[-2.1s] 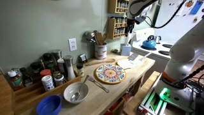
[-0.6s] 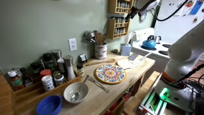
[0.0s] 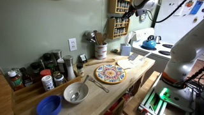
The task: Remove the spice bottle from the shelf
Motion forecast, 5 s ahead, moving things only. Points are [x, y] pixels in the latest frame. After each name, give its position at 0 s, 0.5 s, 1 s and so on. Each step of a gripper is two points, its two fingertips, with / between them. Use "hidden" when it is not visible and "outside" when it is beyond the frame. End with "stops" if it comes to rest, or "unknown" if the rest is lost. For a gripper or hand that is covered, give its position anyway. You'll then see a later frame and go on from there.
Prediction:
gripper: [127, 18]/[122, 21] [123, 17]/[119, 18] [122, 18]/[117, 19] [121, 18]/[117, 18] [120, 18]/[116, 18] [119, 19]/[115, 19] [118, 20]/[115, 20] stops

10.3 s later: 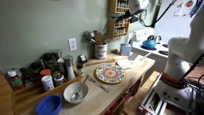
glass spice bottle with black cap: [117, 21] [117, 21] [117, 21] [118, 20] [119, 19] [119, 19] [119, 19] [120, 20] [122, 20] [118, 24] [115, 28]
gripper: [120, 20]/[117, 21] [120, 19]/[117, 20] [119, 19]/[117, 20] [120, 19]/[117, 20] [121, 17]/[119, 18] [124, 14]/[121, 15] [122, 15]/[119, 16] [123, 15]/[122, 16] [123, 17]/[123, 17] [118, 23]/[117, 23] [116, 24]/[116, 24]

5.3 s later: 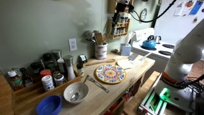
glass spice bottle with black cap: [113, 30] [108, 36] [102, 41] [99, 44] [98, 45] [94, 50] [89, 55] [86, 60] [84, 62] [83, 64] [82, 65]
gripper: [114, 27]/[113, 27] [109, 32]/[107, 32] [102, 37]/[100, 38] [100, 40]/[98, 41] [98, 41]/[97, 43] [91, 48]/[89, 51] [88, 53]/[86, 56] [86, 55]/[84, 58] [83, 57]/[81, 60] [83, 60]/[81, 62] [83, 60]/[81, 63]

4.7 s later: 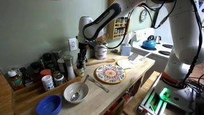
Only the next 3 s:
gripper: [83, 60]/[81, 63] [83, 60]/[81, 63] [83, 58]/[80, 62] [82, 54]/[78, 59] [87, 51]/[81, 53] [109, 39]/[102, 40] [118, 32]/[114, 35]

